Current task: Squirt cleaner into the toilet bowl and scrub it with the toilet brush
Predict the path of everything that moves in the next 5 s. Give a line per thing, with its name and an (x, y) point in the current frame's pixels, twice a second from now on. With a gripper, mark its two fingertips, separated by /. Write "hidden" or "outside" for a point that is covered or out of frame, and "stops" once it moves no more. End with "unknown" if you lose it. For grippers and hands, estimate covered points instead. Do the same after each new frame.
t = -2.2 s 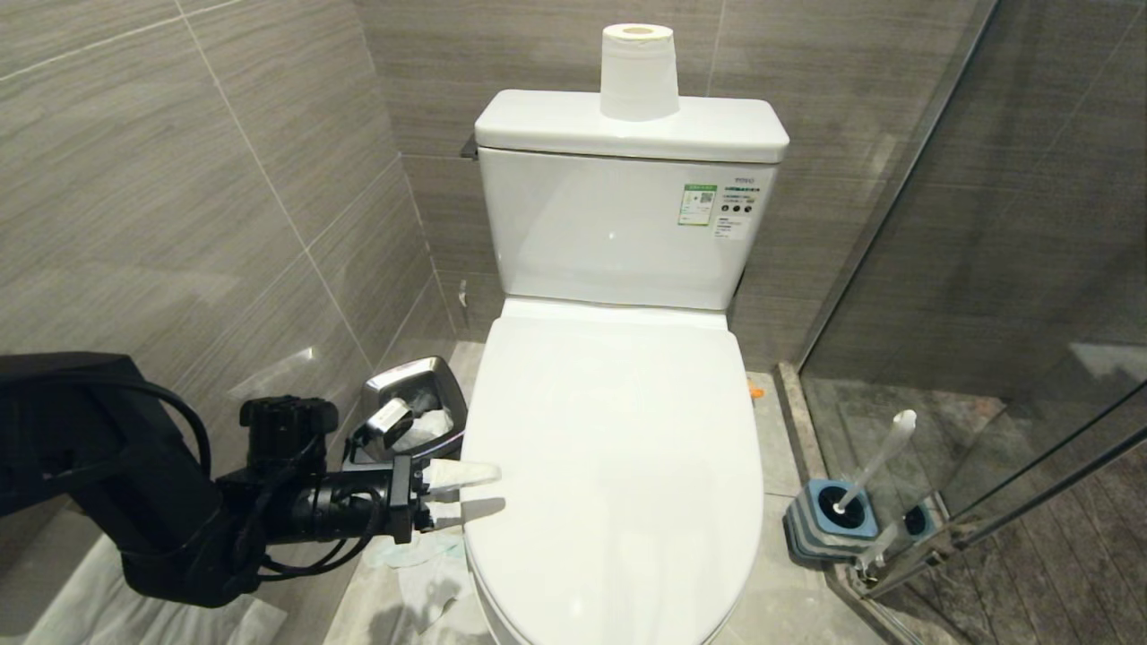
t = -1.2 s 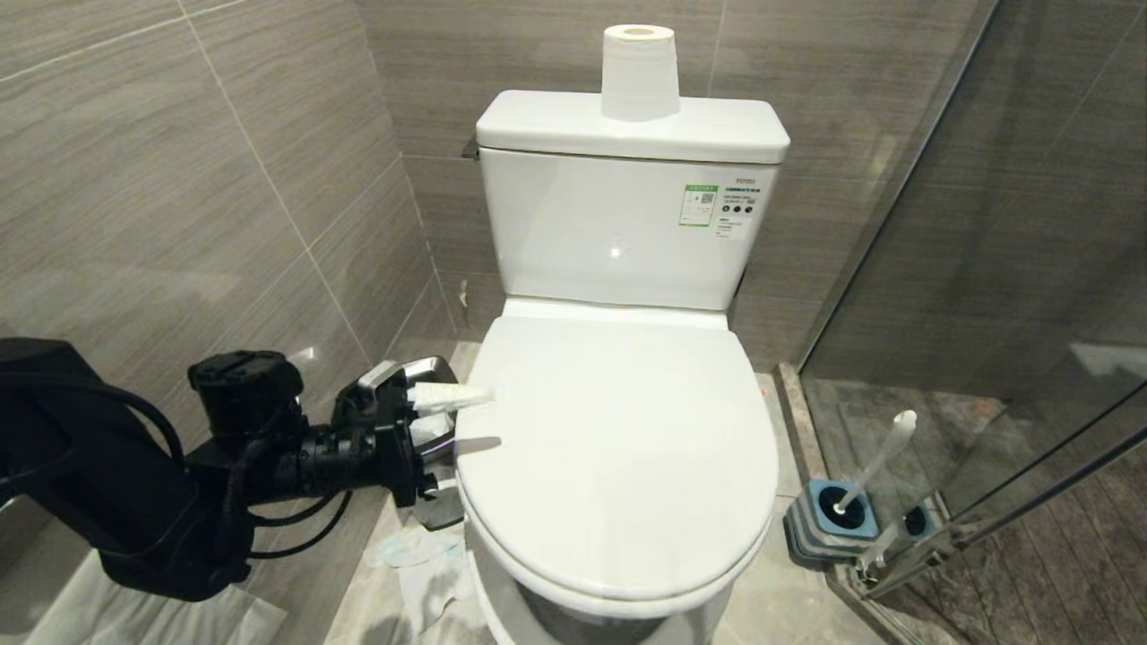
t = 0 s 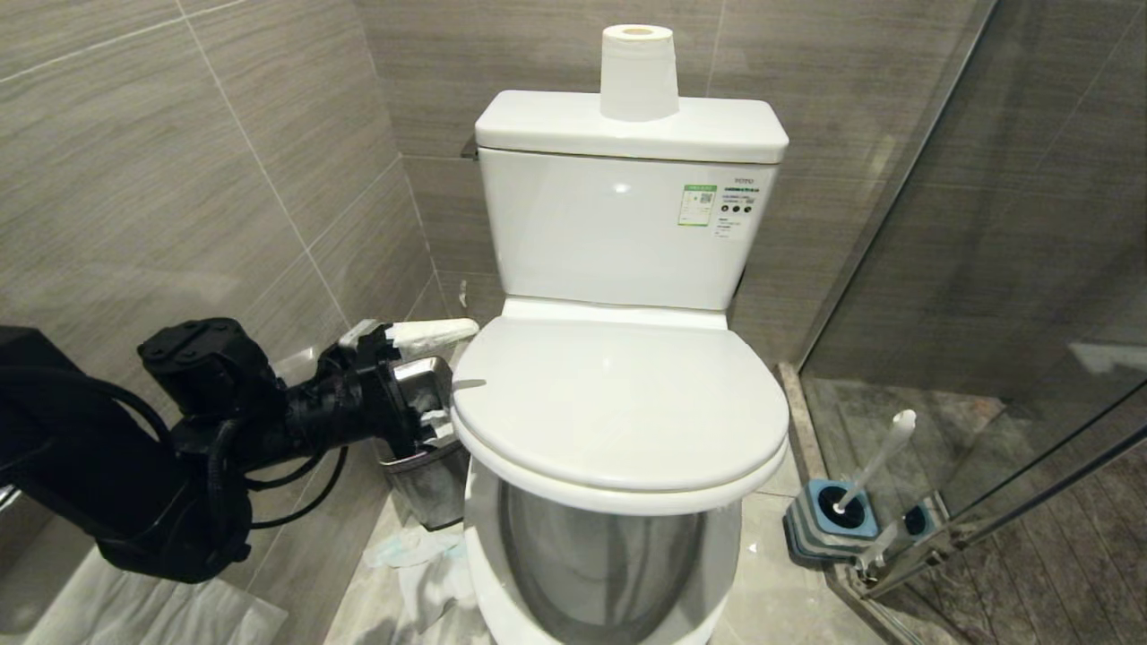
white toilet lid and seat: (620, 414) (621, 391) (622, 372) (623, 355) (624, 334) (625, 300) (629, 269) (629, 249) (629, 231) (629, 214) (629, 201)
robot's left gripper: (496, 404)/(474, 321) (504, 384)/(477, 294) (517, 381)/(487, 283) (528, 365)/(495, 264) (525, 338)/(487, 235) (515, 296)/(476, 184) (535, 254)/(500, 126) (555, 213)/(515, 70) (556, 187)/(520, 44) (570, 181)/(555, 60) (569, 156)/(565, 49)

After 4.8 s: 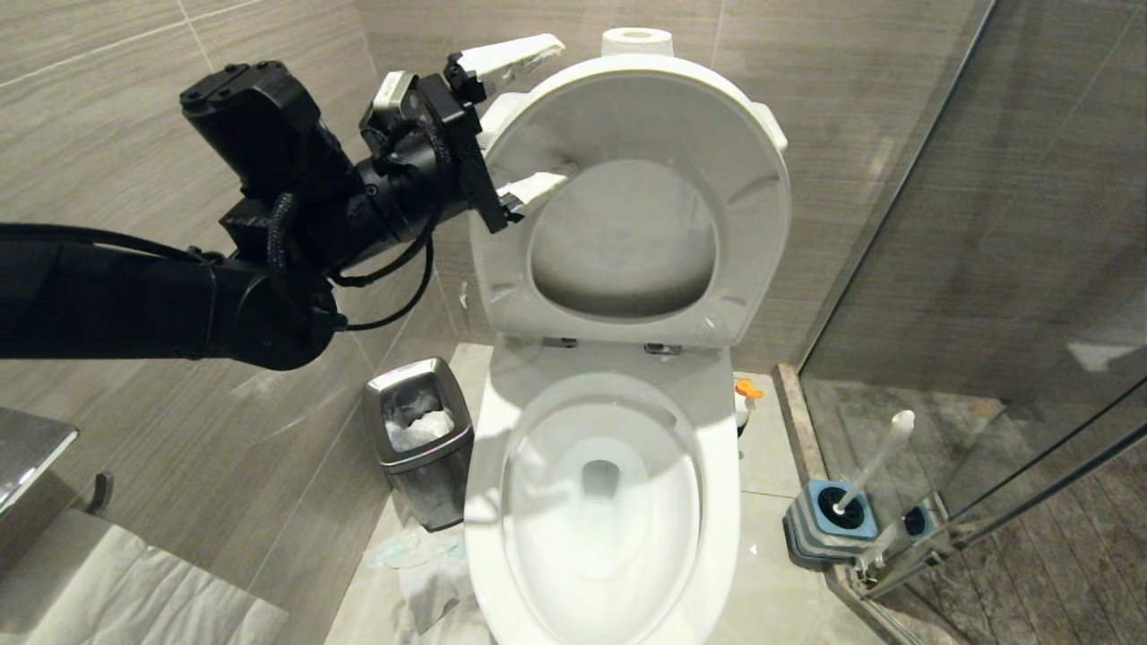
white toilet lid and seat: (629, 204) (630, 193) (631, 184) (631, 178) stops
robot's left gripper: (571, 163)/(559, 43) (561, 149)/(562, 53) (539, 146)/(552, 78) (538, 147)/(560, 86) (538, 173)/(572, 131) (536, 182)/(575, 153) (518, 199)/(561, 185) (521, 211)/(566, 210) (524, 229)/(569, 234) (515, 230)/(560, 239) (522, 239)/(568, 252)

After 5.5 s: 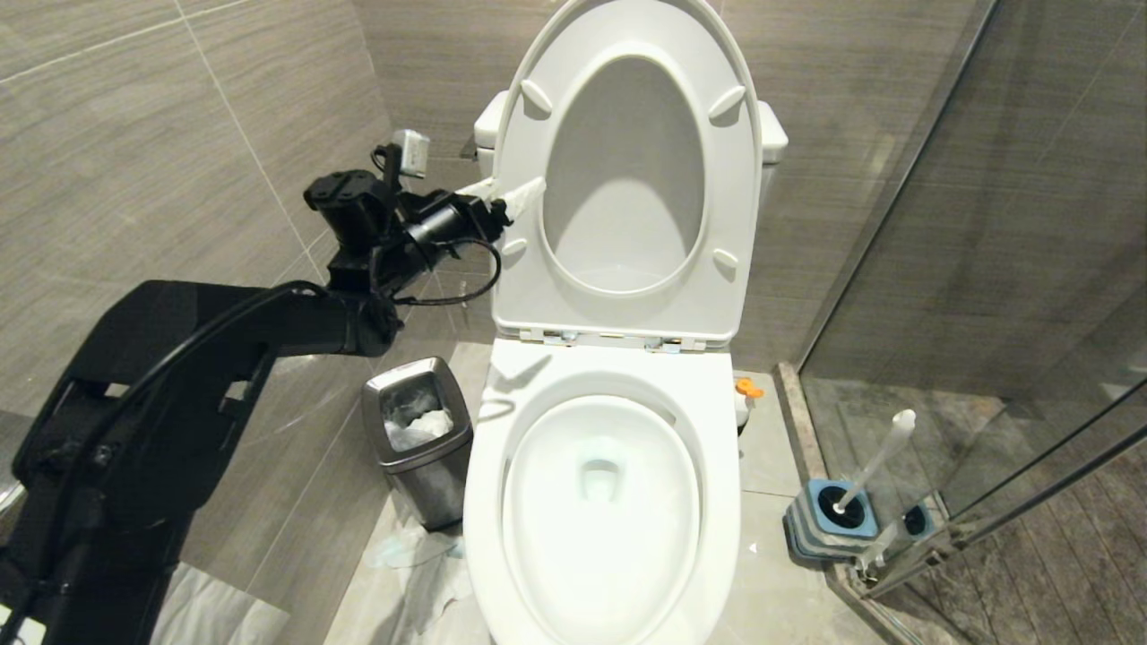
robot's left gripper: (500, 177)/(547, 179) (452, 89)/(502, 72) (402, 21)/outside (329, 35)/outside (210, 69)/(306, 25) (139, 44)/(250, 12) (19, 34)/(165, 40) outside/(23, 11) outside outside outside

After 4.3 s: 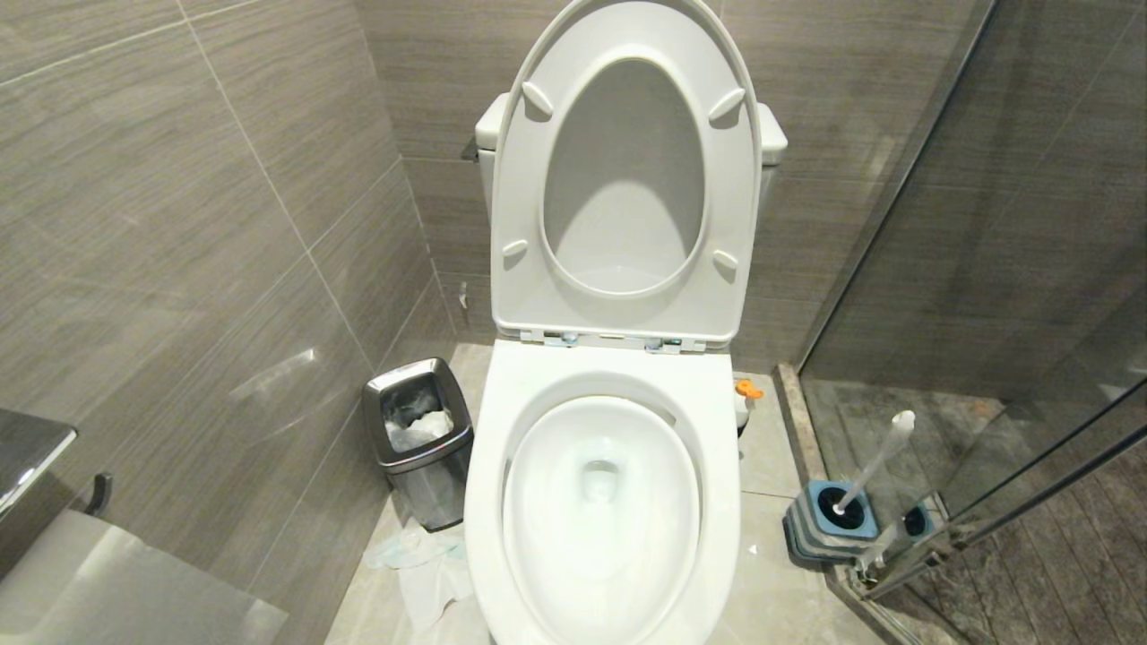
white toilet lid and seat: (624, 172) (624, 172) (624, 172) (624, 172) (624, 172) (624, 172) (624, 172) (624, 172) (624, 170) (625, 167) (629, 150)

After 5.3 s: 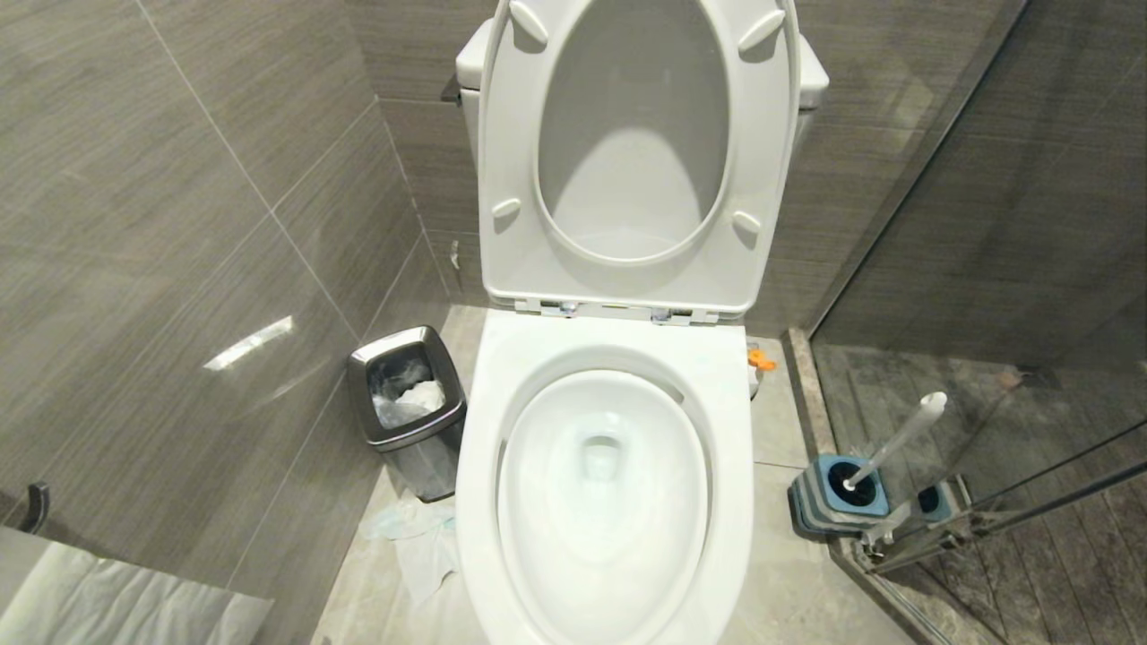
white toilet lid and seat: (636, 118) (648, 78) (657, 54) (667, 31) (682, 12) (699, 5) (708, 3) stops

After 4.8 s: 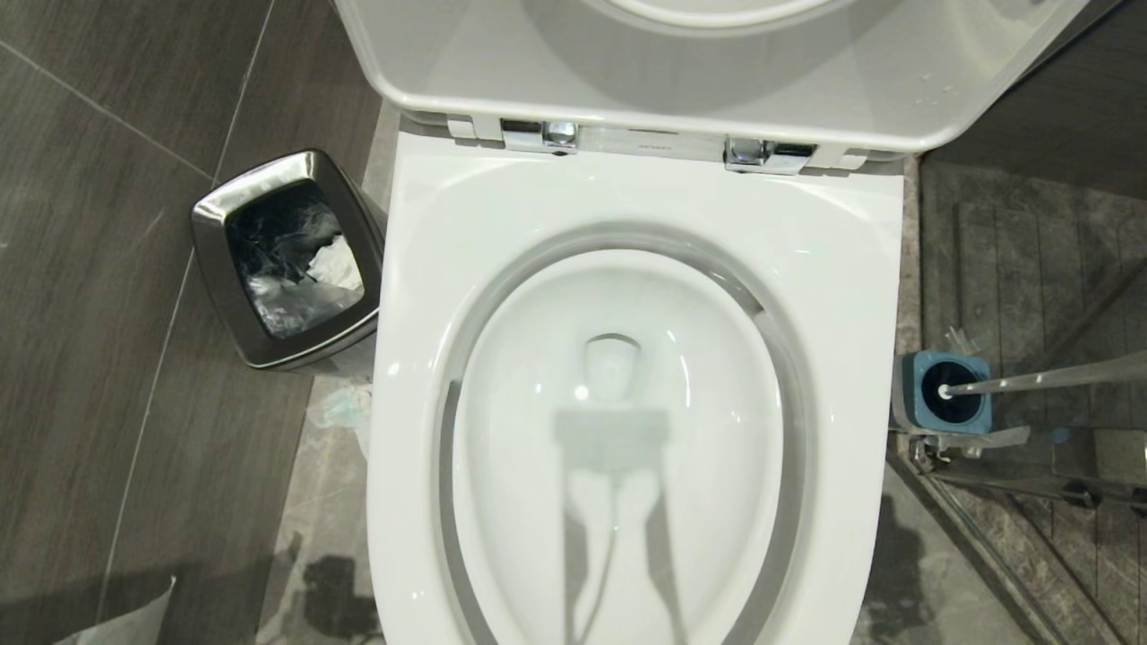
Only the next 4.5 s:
robot's right gripper: outside (1054, 478)/(1056, 477) (954, 402)/(956, 401) (938, 417)/(939, 417) (947, 410)/(949, 410) (956, 397)/(958, 396) (944, 394)/(958, 394) (907, 398)/(965, 397) (865, 387)/(933, 383) (838, 355)/(906, 351)

